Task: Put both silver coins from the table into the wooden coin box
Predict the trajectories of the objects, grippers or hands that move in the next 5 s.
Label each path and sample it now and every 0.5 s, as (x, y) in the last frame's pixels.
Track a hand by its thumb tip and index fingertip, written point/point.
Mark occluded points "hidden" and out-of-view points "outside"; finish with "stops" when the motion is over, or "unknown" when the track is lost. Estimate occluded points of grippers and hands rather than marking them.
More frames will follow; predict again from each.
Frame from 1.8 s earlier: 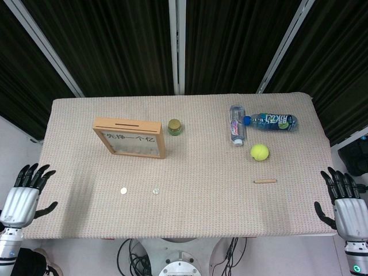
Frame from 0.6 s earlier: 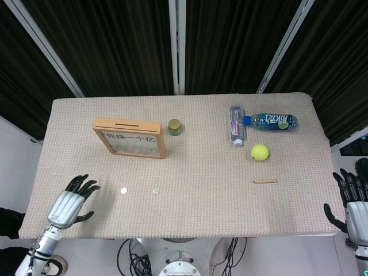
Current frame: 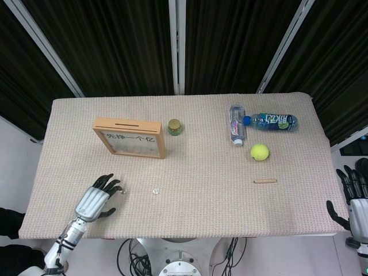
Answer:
silver coin: (124, 191) (124, 191) (124, 191) (124, 191) (124, 191) (124, 191) (124, 190) (124, 189) (124, 189) (123, 188) (102, 178)
left robot hand: (115, 209)/(122, 190) (118, 203)/(124, 190) (119, 200)/(123, 191) (120, 198)/(123, 190) (121, 196)/(124, 190) (122, 194)/(124, 189) (122, 192)/(123, 188) (122, 191)/(123, 187) (123, 191)/(123, 187) (122, 190)/(122, 187) (100, 180)/(100, 177)
right robot hand: (328, 202)/(338, 170) (332, 204)/(341, 172) (332, 204)/(341, 172) (332, 203)/(341, 172) (333, 203)/(342, 172) (333, 203)/(342, 172) (333, 203)/(343, 172) (333, 203)/(343, 172) (334, 204)/(343, 172) (335, 203)/(345, 172) (337, 202)/(348, 171)

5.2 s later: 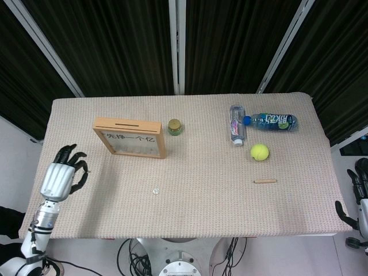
silver coin: (88, 172) (89, 138) (114, 129) (122, 124) (124, 124) (124, 125) hidden hidden hidden hidden hidden
left robot hand: (86, 174)/(86, 171) (87, 140)/(87, 137) (112, 131)/(112, 128) (120, 125)/(120, 122) (122, 126)/(122, 123) (122, 126)/(123, 115) (118, 134)/(123, 106) (89, 178)/(93, 167) (113, 200)/(116, 187) (139, 203)/(144, 191) (146, 201)/(152, 188)
right robot hand: (337, 202)/(348, 170) (336, 202)/(348, 171) (338, 202)/(350, 171) (338, 202)/(350, 171) (339, 202)/(352, 171) (340, 202)/(352, 171) (340, 202)/(352, 170) (340, 202)/(352, 171) (343, 204)/(355, 172) stops

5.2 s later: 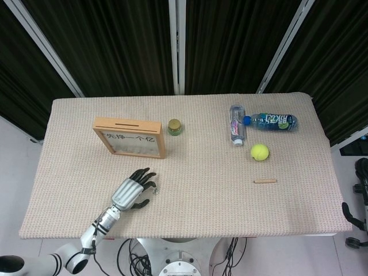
silver coin: (156, 191) (156, 191) (156, 191) (156, 191) (156, 191) (156, 191) (156, 192) (157, 192) (156, 192) (137, 185) (122, 160)
left robot hand: (148, 200)/(155, 187) (151, 198)/(156, 189) (152, 197)/(156, 190) (154, 195)/(157, 190) (155, 194)/(158, 190) (155, 193)/(158, 189) (155, 194)/(157, 190) (156, 194)/(156, 190) (156, 193)/(156, 190) (136, 186)/(135, 184) (120, 162)/(120, 158)

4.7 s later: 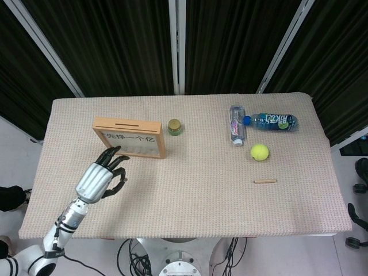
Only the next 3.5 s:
silver coin: (125, 181) (120, 146) (123, 121) (128, 119) (127, 123) (126, 124) (125, 125) hidden
left robot hand: (123, 182)/(122, 179) (118, 148)/(118, 145) (122, 123)/(122, 120) (126, 121)/(126, 118) (126, 125)/(125, 121) (125, 126)/(124, 123) (125, 126)/(128, 118) (127, 125)/(134, 109)

